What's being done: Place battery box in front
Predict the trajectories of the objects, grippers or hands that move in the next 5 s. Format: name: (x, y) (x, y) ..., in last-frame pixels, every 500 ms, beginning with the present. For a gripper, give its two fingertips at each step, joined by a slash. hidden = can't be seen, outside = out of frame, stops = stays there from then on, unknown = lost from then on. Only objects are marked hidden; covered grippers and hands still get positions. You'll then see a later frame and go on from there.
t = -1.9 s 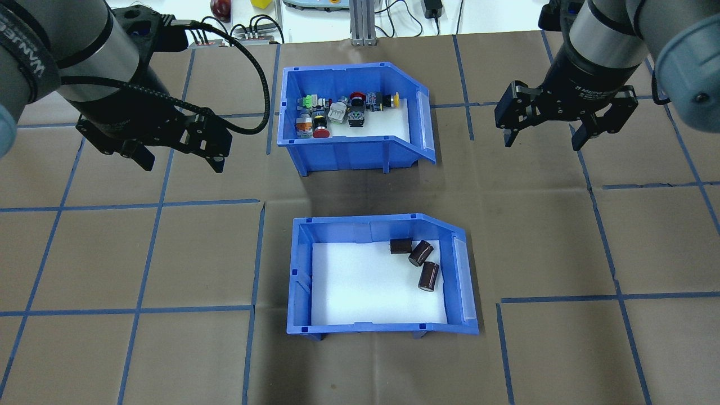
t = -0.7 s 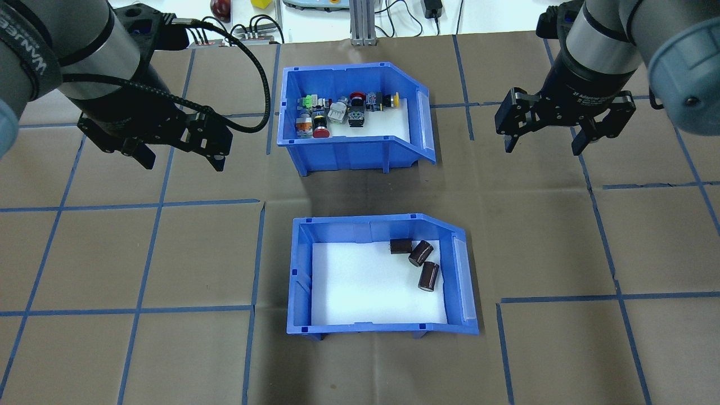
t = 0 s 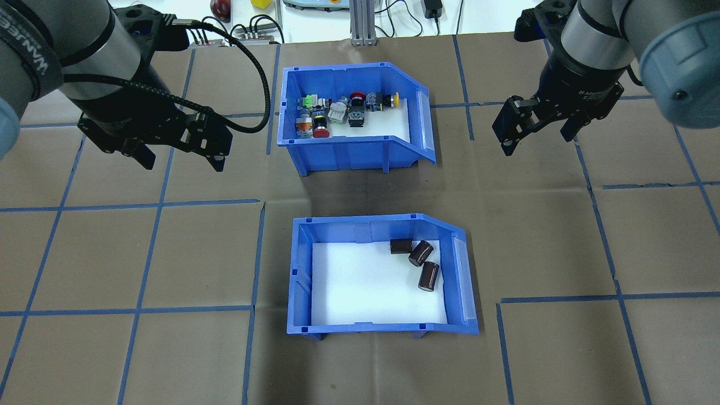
blue bin with push buttons: (356, 118) (356, 118) (356, 118) (356, 118) (356, 118) (356, 118) (356, 118) (356, 118) (356, 117) (358, 109) (397, 80)
robot's left gripper: (155, 163)/(219, 166) (155, 164)/(219, 166) (161, 162)/(223, 162) (174, 186)/(234, 171) (210, 256)/(252, 212) (267, 305)/(284, 251) (320, 343)/(323, 286) (356, 349)/(351, 294) (363, 359)/(357, 305) (368, 345)/(364, 317) (364, 338)/(364, 337)
robot's right gripper: (507, 151)/(562, 138) (503, 148)/(547, 124) (489, 139)/(521, 107) (428, 125)/(446, 87) (356, 135)/(366, 97) (337, 157)/(341, 120) (334, 164)/(337, 129) (337, 164)/(338, 146) (338, 153)/(338, 151) (341, 141)/(341, 139) (377, 115)/(377, 113)

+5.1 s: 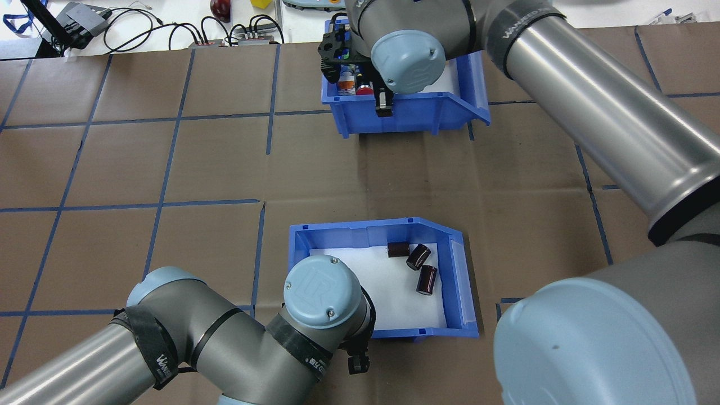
blue bin with black batteries: (381, 279) (374, 273) (347, 229) (321, 178) (329, 135) (354, 105) (373, 108) (375, 115) (369, 116) stops
blue bin with push buttons: (404, 75) (484, 69) (554, 78) (589, 108) (593, 132) (592, 142) (591, 145) (589, 157) (577, 180) (539, 201) (501, 217)
robot's left gripper: (363, 339)/(363, 339) (354, 330)/(354, 330) (325, 284)/(325, 283) (294, 231)/(294, 231) (307, 169)/(307, 169) (336, 141)/(336, 141) (359, 144)/(359, 144) (360, 159)/(357, 143) (348, 152)/(342, 123) (333, 141)/(328, 104) (266, 150)/(290, 109)
robot's right gripper: (388, 111)/(388, 108) (473, 98)/(473, 95) (553, 105)/(552, 103) (591, 142)/(590, 139) (595, 172)/(593, 169) (594, 178)/(592, 175) (592, 181)/(591, 178) (590, 192)/(589, 189) (575, 222)/(574, 219) (527, 245)/(526, 242) (485, 264)/(485, 260)

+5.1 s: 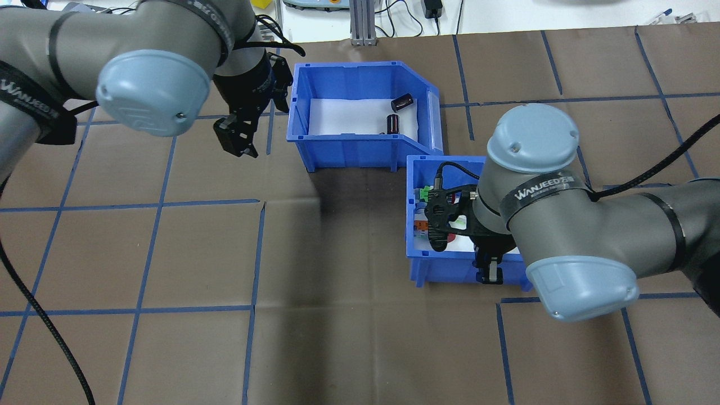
blue bin with push buttons: (495, 219) (450, 234) (414, 245) stops
robot's left gripper: (252, 153)/(281, 113) (191, 166)/(247, 143) (139, 171)/(205, 169) (133, 166)/(196, 176) (141, 168)/(205, 176) (154, 173)/(217, 179) (156, 181)/(218, 187) (159, 192)/(220, 199) (153, 193)/(215, 201) stops
robot's right gripper: (478, 267)/(478, 263) (433, 287)/(433, 283) (399, 297)/(398, 293) (395, 304)/(395, 289) (394, 321)/(394, 271) (403, 315)/(404, 262) (451, 264)/(461, 212) (497, 200)/(529, 158) (508, 169)/(561, 148) (503, 145)/(563, 140) (505, 142)/(566, 141)

